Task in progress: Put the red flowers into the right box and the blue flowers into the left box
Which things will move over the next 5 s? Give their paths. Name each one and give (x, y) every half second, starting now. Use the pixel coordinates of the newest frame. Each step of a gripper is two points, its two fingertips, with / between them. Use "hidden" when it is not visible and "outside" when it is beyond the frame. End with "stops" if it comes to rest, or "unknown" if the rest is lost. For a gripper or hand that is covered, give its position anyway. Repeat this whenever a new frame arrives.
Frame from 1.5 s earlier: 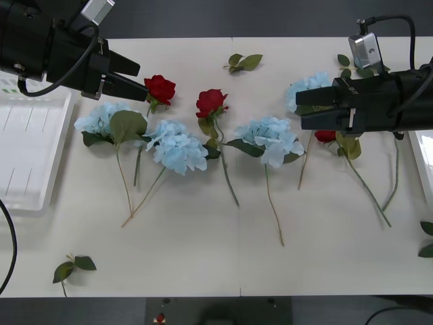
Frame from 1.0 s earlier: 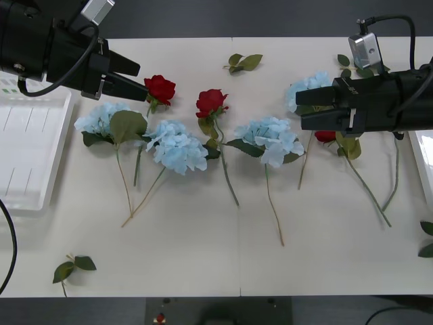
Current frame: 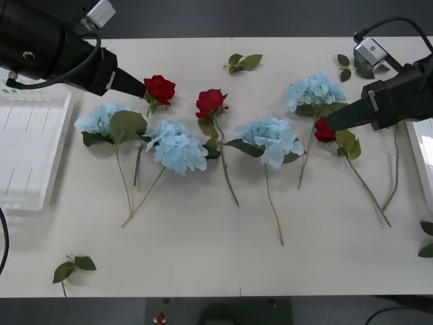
blue hydrangea flower: (113, 132) (113, 132) (113, 132) (113, 132) (113, 132) (113, 132) (113, 132) (114, 133) (114, 125) (94, 83) (36, 51)
red rose: (388, 127) (388, 127) (388, 127) (388, 127) (388, 127) (388, 127) (388, 127) (379, 129) (379, 124) (395, 105) hidden
robot's left gripper: (142, 91)/(117, 84) (109, 102)/(71, 107) (110, 124)/(69, 130) (110, 138)/(72, 146) (121, 154)/(84, 158) (127, 160)/(91, 164) (127, 164)/(91, 168) (122, 167)/(103, 168) (114, 165)/(114, 165) (93, 122)/(92, 122) (19, 91)/(18, 91)
robot's right gripper: (326, 123)/(329, 126) (373, 109)/(407, 112) (399, 107)/outside (385, 121)/(424, 121) (372, 133)/(408, 131) (361, 137)/(396, 135) (368, 140)/(402, 138) (375, 141)/(384, 141) (377, 138)/(377, 138) (418, 112)/(419, 112) outside

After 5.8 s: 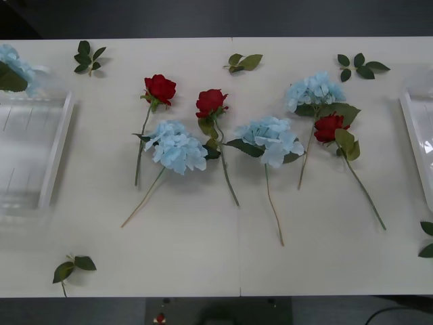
blue hydrangea flower: (11, 70) (14, 95) (20, 115) stops
red rose with leaves: (343, 147) (343, 147) (343, 147) (343, 147) (343, 147) (343, 147) (343, 147) (343, 147) (339, 149) (338, 147) (378, 121)
red rose: (154, 106) (154, 106) (154, 106) (154, 106) (154, 106) (154, 106) (154, 106) (154, 106) (154, 106) (156, 106) (154, 88)
robot's left gripper: outside outside (7, 141)/outside (45, 114)/(8, 111) (88, 106)/(55, 100) (139, 106)/(105, 100) (158, 109)/(125, 106) (163, 118)/(131, 111) (168, 124)/(138, 119) (156, 124)/(147, 122) (153, 117)/(152, 117)
robot's right gripper: outside outside outside (382, 122)/(414, 120) (348, 136)/(381, 131) (335, 154)/(368, 144) (328, 159)/(359, 149) (322, 161)/(352, 152) (326, 156)/(339, 152) (335, 152)/(336, 152) (366, 135)/(366, 135)

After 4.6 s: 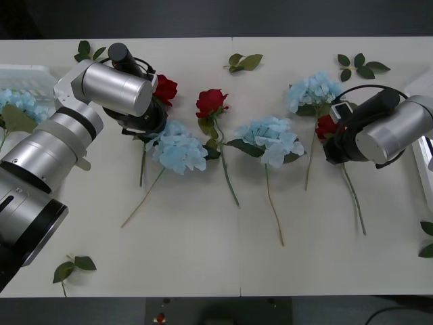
red rose with leaves: (338, 146) (388, 114) hidden hidden hidden hidden hidden hidden hidden hidden hidden
red rose: (156, 106) (153, 83) (159, 64) (170, 48) (188, 42) (212, 42) (236, 42) stops
robot's left gripper: (153, 124)/(150, 123) (153, 110)/(152, 110) (147, 69)/(147, 69) (167, 78)/(167, 78) (185, 65)/(185, 65) (215, 72)/(215, 72) (231, 77)/(231, 77) (232, 74)/(232, 74) stops
robot's right gripper: (336, 151)/(337, 151) (378, 130)/(379, 130) outside outside outside outside outside (363, 109)/(384, 106) (339, 125)/(341, 120) (316, 125)/(306, 120) (275, 130)/(261, 122)

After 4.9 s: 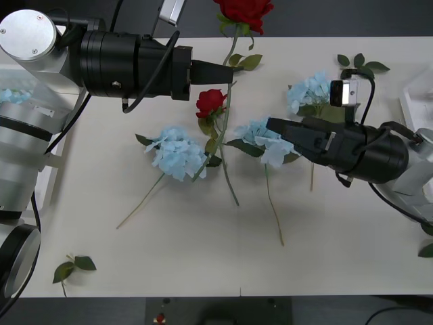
red rose: (237, 40) (237, 40) (237, 40) (237, 40) (236, 40) (235, 41) (257, 42) (323, 38) (393, 37) hidden hidden
robot's left gripper: (232, 74)/(232, 74) (232, 74)/(232, 74) (232, 74)/(232, 74) (232, 74)/(232, 74) (232, 74)/(232, 74) (234, 77)/(230, 71) (235, 78)/(229, 70) (219, 61)/(213, 55) (165, 93)/(157, 81) (145, 118)/(131, 106) (131, 145)/(107, 131)
robot's right gripper: (283, 129)/(269, 122) (234, 146)/(225, 133) (187, 153)/(185, 142) (177, 148)/(177, 141) (177, 143)/(177, 143) (177, 142)/(177, 142) (192, 141)/(193, 141) (289, 129)/(289, 129) (394, 131)/(395, 131) outside outside

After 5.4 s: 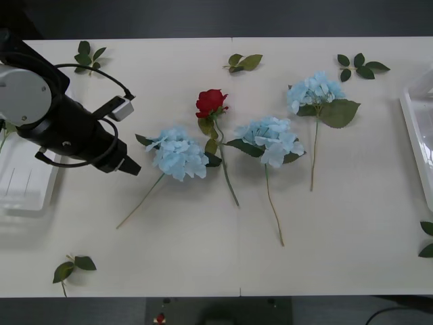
blue hydrangea flower: (175, 158) (175, 158) (175, 158) (175, 158) (175, 158) (175, 158) (175, 158) (180, 163) (183, 162) (182, 150) (162, 103)
blue hydrangea flower: (320, 105) (320, 105) (320, 105) (320, 105) (320, 105) (320, 105) (320, 105) (320, 105) (320, 105) (318, 105) (311, 106)
robot's left gripper: (137, 170)/(112, 153) (152, 184)/(128, 164) (155, 197)/(133, 175) (156, 202)/(133, 181) (151, 199)/(132, 182) (139, 188)/(139, 188) (147, 193)/(134, 183) (171, 207)/(148, 186) (159, 196)/(153, 190) (162, 180)/(162, 179) (141, 144)/(140, 143)
robot's right gripper: outside outside outside (427, 132)/outside (372, 109)/(399, 113) (316, 107)/(344, 108) (313, 118)/(341, 114) (290, 124)/(317, 120) (293, 125)/(320, 121) (302, 127)/(324, 124) (313, 125)/(314, 125)

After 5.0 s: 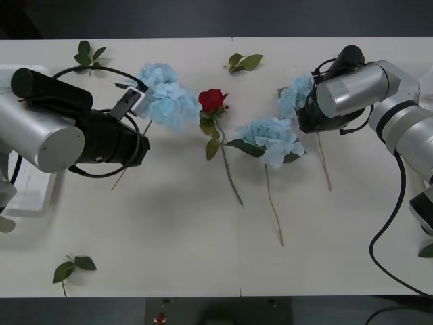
blue hydrangea flower: (162, 103) (95, 69) (44, 61) (15, 69) (18, 93) (26, 102) (27, 103) (27, 103) (27, 103) (27, 103) hidden
blue hydrangea flower: (311, 106) (313, 92) (305, 60) (277, 28) (217, 26) (180, 19) (168, 15) stops
robot's left gripper: (141, 144)/(140, 143) (80, 120)/(80, 120) (31, 119)/(31, 119) outside outside outside (41, 115)/(14, 103) (88, 116)/(80, 102) (139, 118)/(137, 107) (169, 114)/(167, 107) (171, 109)/(171, 109)
robot's right gripper: (313, 125)/(314, 125) (320, 114)/(320, 114) (306, 84)/(306, 84) (281, 56)/(281, 56) (210, 69)/(210, 69) (173, 49)/(173, 49) (160, 32)/(160, 32) stops

